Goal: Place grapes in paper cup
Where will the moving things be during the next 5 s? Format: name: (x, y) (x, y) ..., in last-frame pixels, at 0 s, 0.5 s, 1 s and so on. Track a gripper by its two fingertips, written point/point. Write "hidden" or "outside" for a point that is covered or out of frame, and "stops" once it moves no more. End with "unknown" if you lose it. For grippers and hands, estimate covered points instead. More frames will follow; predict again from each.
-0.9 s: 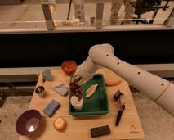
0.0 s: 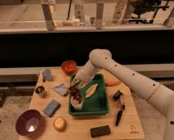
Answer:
bunch of red grapes: (75, 94) (75, 96) (76, 98) (76, 99) (75, 100) stops
robot's right gripper: (76, 86)/(74, 85) (76, 90)/(72, 87) (81, 94)/(67, 86) (82, 94)/(66, 85) (83, 92)/(66, 83) stops

